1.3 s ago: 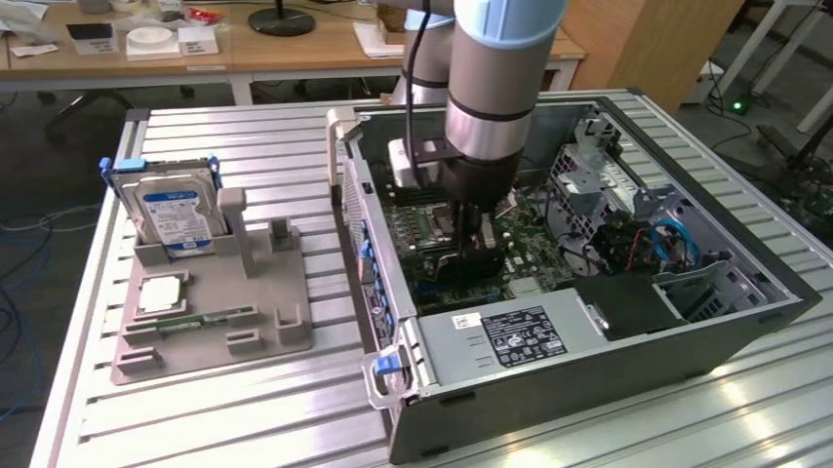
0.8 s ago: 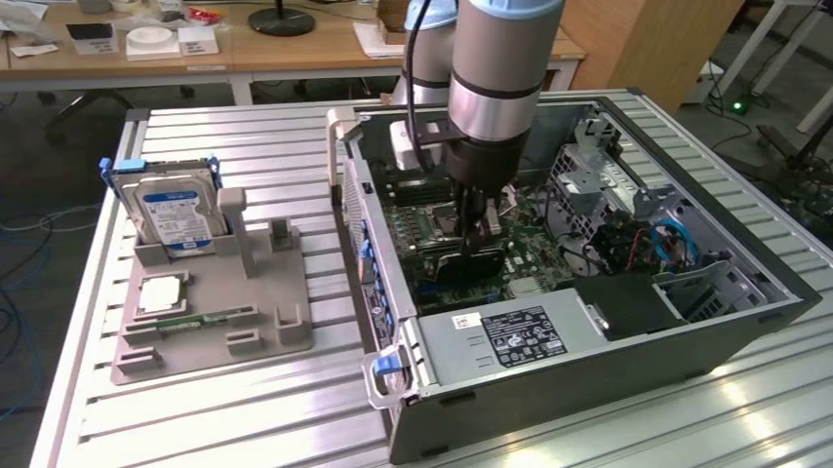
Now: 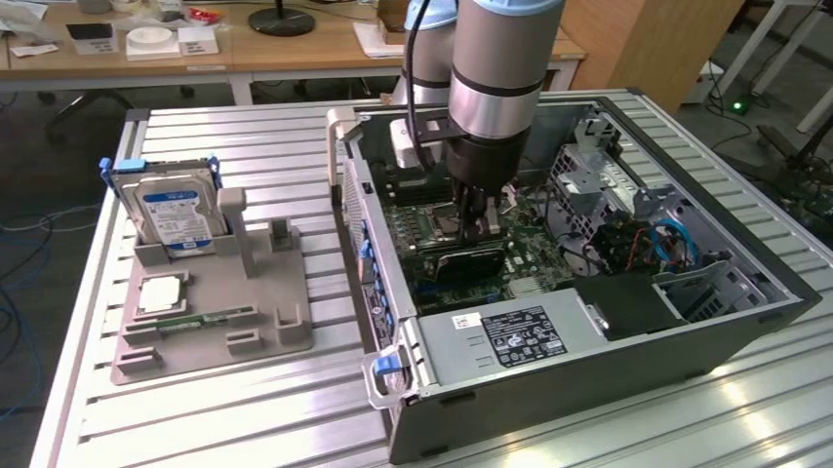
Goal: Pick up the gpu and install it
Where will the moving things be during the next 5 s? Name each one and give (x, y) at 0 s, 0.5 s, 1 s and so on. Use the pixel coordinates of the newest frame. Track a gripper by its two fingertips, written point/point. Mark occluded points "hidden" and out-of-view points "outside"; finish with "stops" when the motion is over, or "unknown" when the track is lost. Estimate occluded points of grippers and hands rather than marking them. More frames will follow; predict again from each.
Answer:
gripper: (463, 241)/(465, 248) (464, 244)/(464, 244) (464, 244)/(464, 244) (464, 244)/(464, 245) (463, 244)/(463, 245) (454, 246)/(454, 247) (449, 249)/(449, 249) (444, 250)/(444, 251) (441, 252)/(441, 253) (437, 253)/(437, 254) (436, 256)/(436, 257)

